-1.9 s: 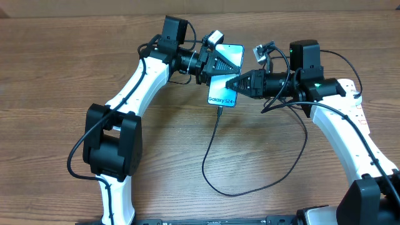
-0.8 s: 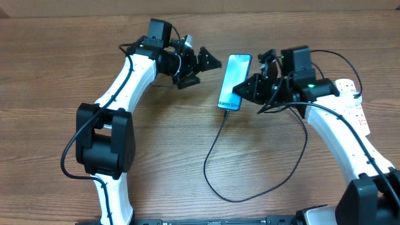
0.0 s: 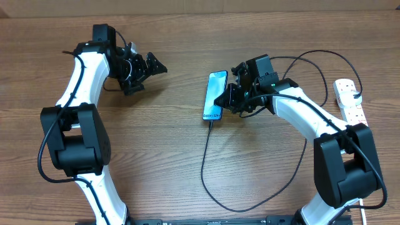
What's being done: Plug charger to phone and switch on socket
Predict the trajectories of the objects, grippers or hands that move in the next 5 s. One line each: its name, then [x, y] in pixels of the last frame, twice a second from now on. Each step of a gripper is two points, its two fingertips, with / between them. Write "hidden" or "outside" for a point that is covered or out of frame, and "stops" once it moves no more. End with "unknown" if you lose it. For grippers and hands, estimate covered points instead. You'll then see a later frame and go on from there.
blue-screen Galaxy phone: [216, 96] [216, 98] [216, 100] [217, 100] [217, 101] [219, 106] stops
robot's right gripper: [217, 102]/[217, 102] [218, 105]/[218, 105] [218, 107]/[218, 107] [219, 106]/[219, 106] [219, 107]/[219, 107] [220, 113]/[221, 114] [220, 113]/[221, 113] [218, 112]/[223, 113] [218, 111]/[228, 112] [221, 111]/[231, 112] [224, 112]/[233, 114]

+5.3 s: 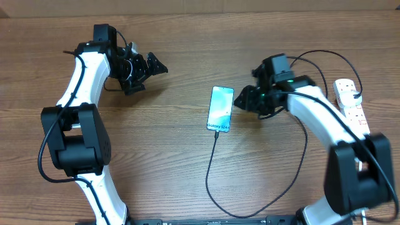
robot's right gripper: [238, 103]/[248, 105] [276, 99]/[276, 99] [294, 101]/[294, 101] [320, 107]/[320, 107] [313, 96]/[334, 114] [312, 94]/[335, 115] [327, 93]/[351, 115] [360, 98]/[380, 125] [384, 106]/[394, 135] [380, 104]/[392, 131] [378, 107]/[389, 130]

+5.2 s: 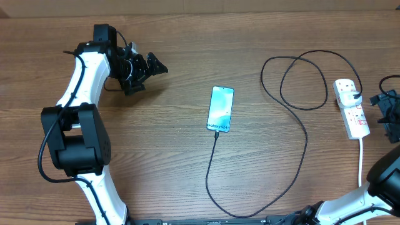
robot's right gripper: [375, 107]/[389, 134] [374, 109]/[388, 134] [372, 110]/[385, 133] [372, 111]/[385, 134] [368, 111]/[381, 134] [363, 108]/[378, 131] stops

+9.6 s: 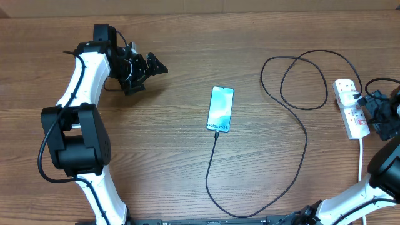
robot's right gripper: [363, 107]/[380, 131] [362, 107]/[379, 132] [361, 107]/[377, 132] [360, 108]/[376, 133] [359, 108]/[375, 134] [359, 111]/[372, 132] [357, 112]/[371, 135] [359, 110]/[374, 131] [368, 106]/[378, 121] [362, 104]/[375, 121] [356, 105]/[374, 130]

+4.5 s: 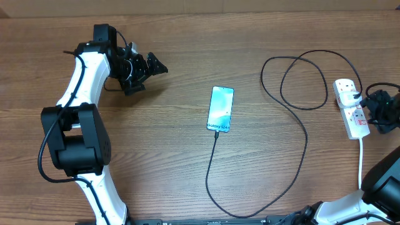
robot's left gripper: [146, 86]/[165, 71] [146, 86]/[165, 71] [146, 86]/[165, 71] [146, 86]/[165, 71] [148, 87]/[168, 73] [154, 66]/[185, 60] [148, 58]/[182, 54] [142, 57]/[178, 54] [136, 83]/[172, 80] [141, 94]/[174, 92] [147, 101]/[177, 103]
robot's right gripper: [362, 104]/[375, 121] [356, 105]/[374, 130] stops

